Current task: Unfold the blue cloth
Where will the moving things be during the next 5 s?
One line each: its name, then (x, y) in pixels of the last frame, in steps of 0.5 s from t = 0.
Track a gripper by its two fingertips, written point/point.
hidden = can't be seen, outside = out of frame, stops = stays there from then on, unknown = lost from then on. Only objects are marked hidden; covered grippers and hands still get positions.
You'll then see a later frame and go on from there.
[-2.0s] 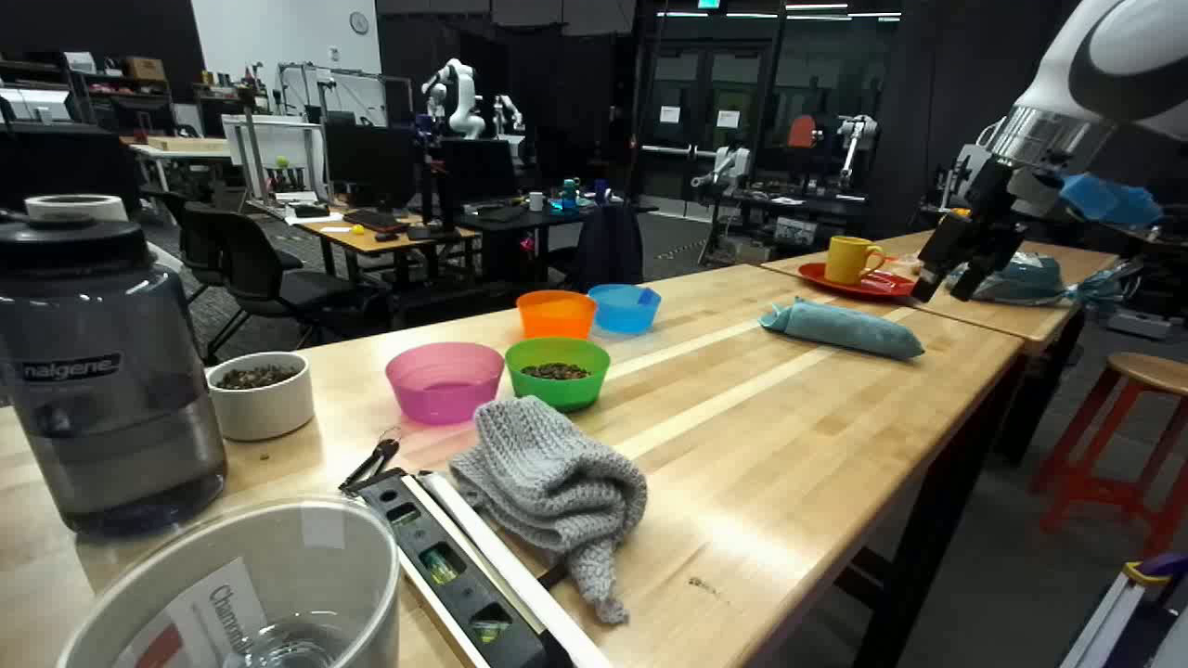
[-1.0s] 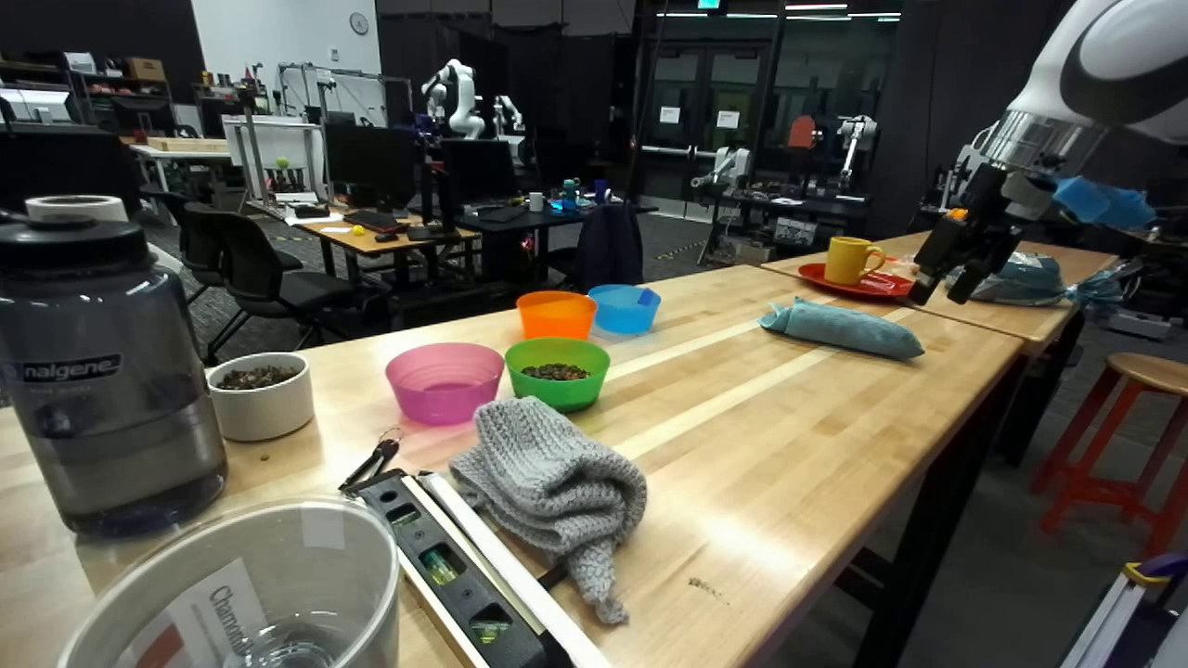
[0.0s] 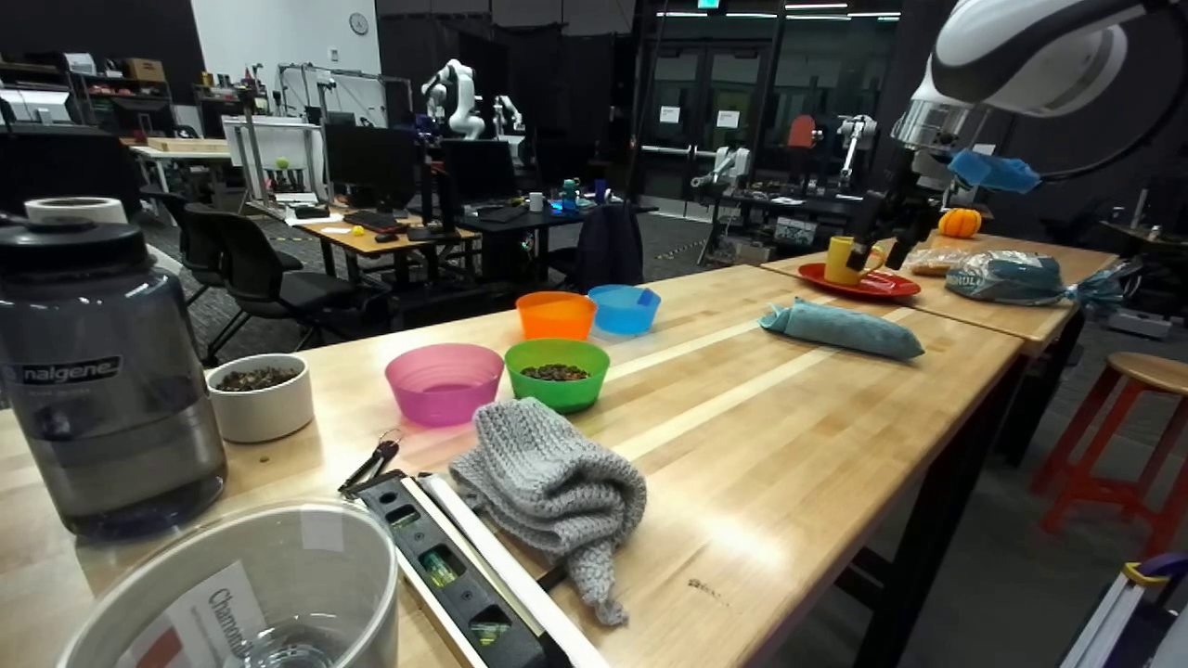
blue cloth: (841, 328) (841, 328) (841, 328) (841, 328) (841, 328) (841, 328) (840, 324) (837, 304) (832, 278) (818, 263) (806, 247)
gripper: (888, 271)/(853, 273) (866, 273)/(834, 275) (850, 284)/(818, 285) (832, 290)/(799, 291) (821, 303)/(792, 305) (810, 311)/(796, 312) (799, 296)/(798, 296) (803, 248)/(802, 248) (809, 196)/(809, 196) (806, 177)/(805, 176) (805, 140)/(804, 139)

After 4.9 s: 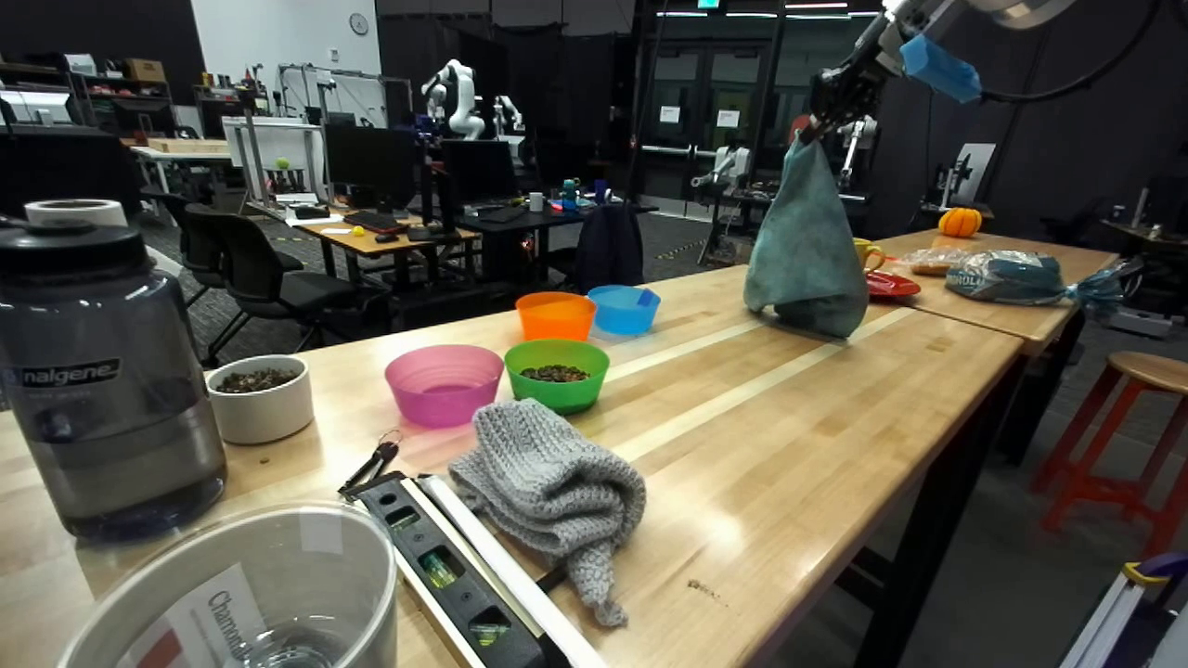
blue cloth: (806, 250) (807, 225) (809, 200) (811, 175) (815, 174) (808, 174) (800, 191) (785, 218) (787, 256) (790, 288) (794, 320)
gripper: (803, 145)/(802, 145) (815, 103)/(815, 103) (828, 62)/(827, 62) (846, 24)/(845, 24) (840, 22)/(839, 22) (829, 31)/(828, 31) (815, 54)/(814, 53) (789, 89)/(788, 88) (793, 143)/(793, 143) (819, 232)/(818, 232) (852, 311)/(834, 309)

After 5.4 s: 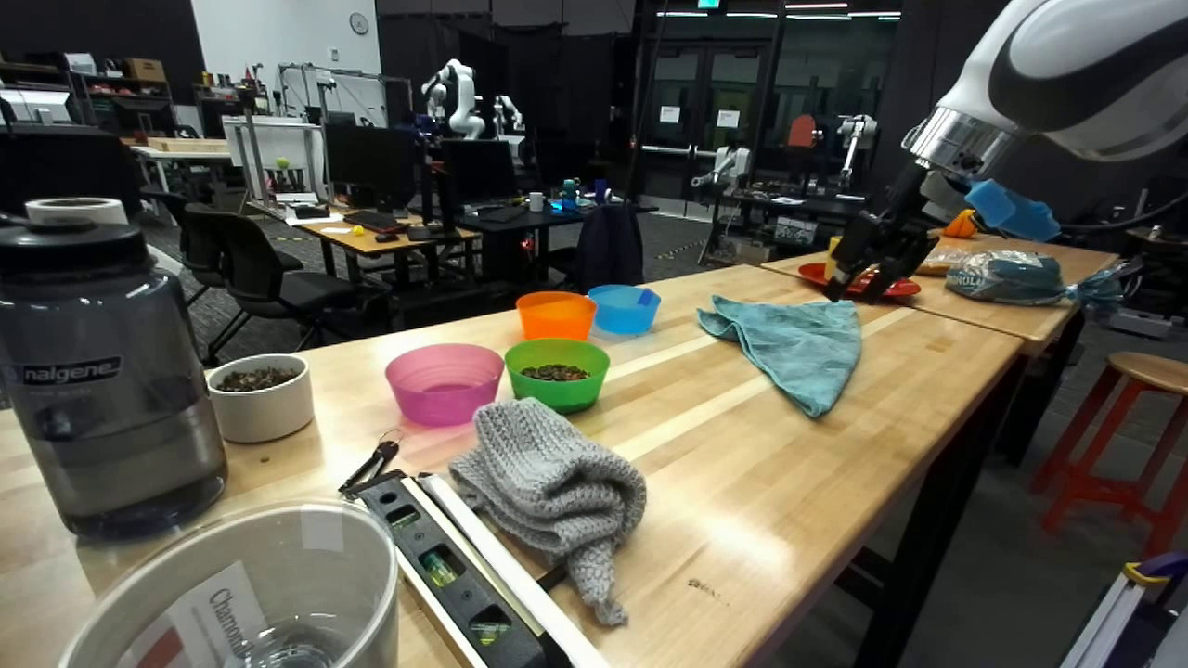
gripper: (862, 305)/(829, 303) (845, 276)/(804, 274) (801, 254)/(753, 262) (779, 269)/(731, 284) (754, 287)/(708, 301) (740, 301)/(709, 310) (733, 307)/(728, 309) (747, 299)/(746, 299) (799, 283)/(798, 283) (863, 280)/(862, 280) (912, 285)/(911, 285)

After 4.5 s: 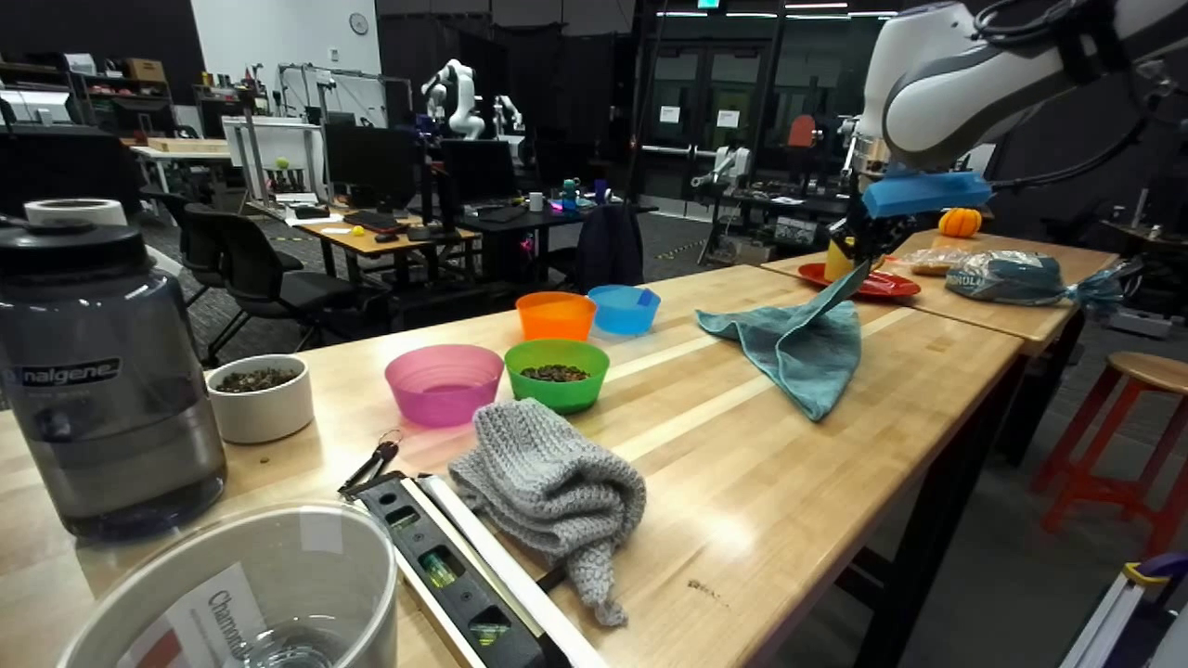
blue cloth: (800, 345) (813, 342) (826, 338) (838, 337) (845, 341) (851, 345) (859, 355) stops
gripper: (859, 279)/(858, 279) (909, 285)/(908, 285) (949, 286)/(948, 286) (981, 285)/(979, 285) (999, 284)/(997, 284) (1014, 298)/(1013, 298) (1036, 311)/(1018, 314) (1031, 295)/(979, 302) (953, 281)/(918, 286) (894, 290)/(865, 294) (866, 291)/(825, 298)

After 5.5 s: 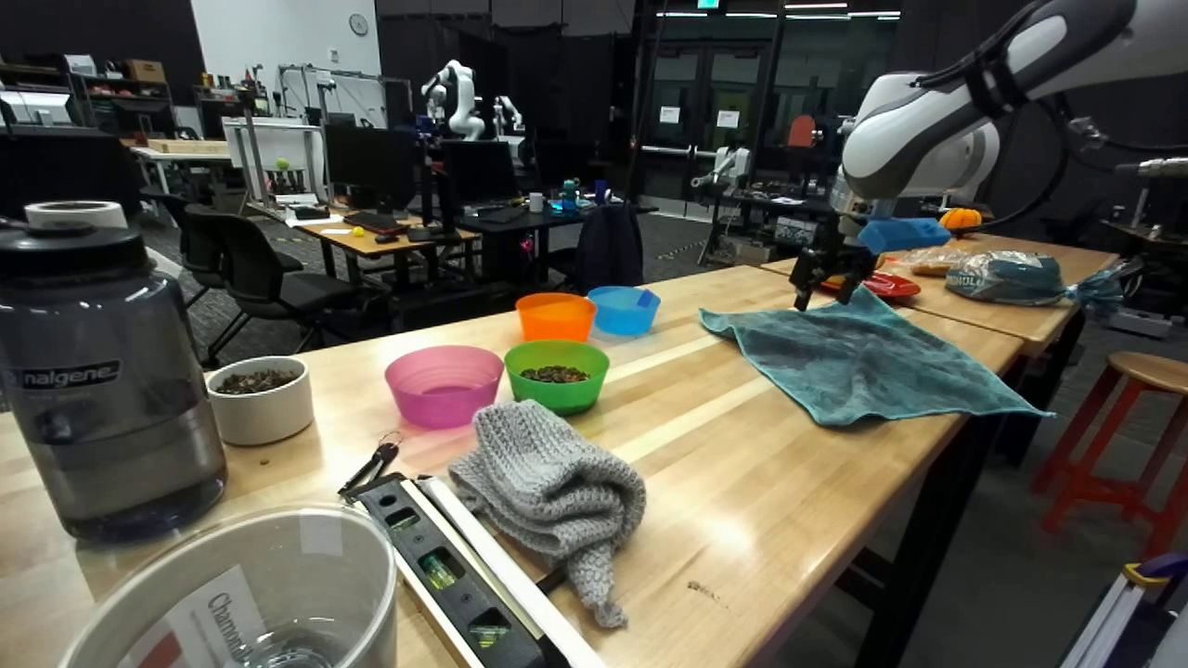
gripper: (840, 304)/(801, 311) (833, 320)/(795, 327) (822, 325)/(784, 330) (811, 324)/(774, 329) (795, 319)/(759, 325) (763, 313)/(729, 319) (756, 298)/(721, 303) (785, 280)/(748, 283) (818, 296)/(780, 299) (820, 318)/(782, 321) (815, 327)/(777, 330)

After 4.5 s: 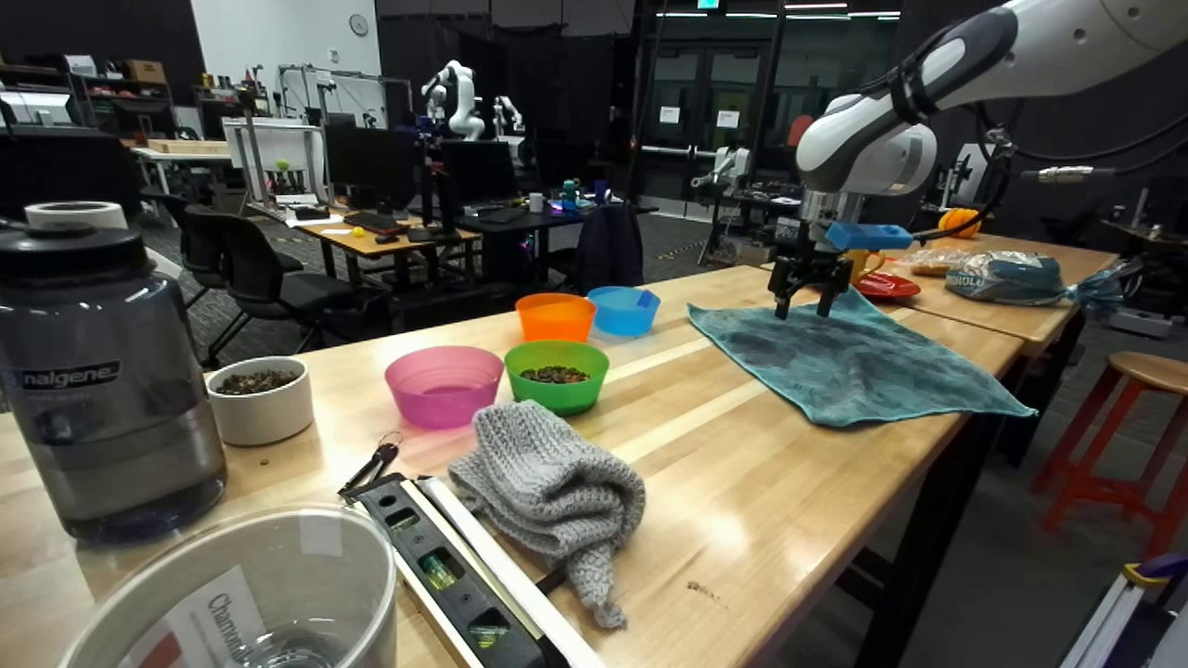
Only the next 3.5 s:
blue cloth: (850, 358) (847, 357) (838, 353) (823, 348) stops
gripper: (821, 317)/(782, 320) (815, 327)/(777, 330) (804, 322)/(766, 325) (778, 316)/(742, 319) (775, 314)/(739, 316) (796, 300)/(758, 302) (827, 301)/(788, 302) (857, 311)/(818, 311)

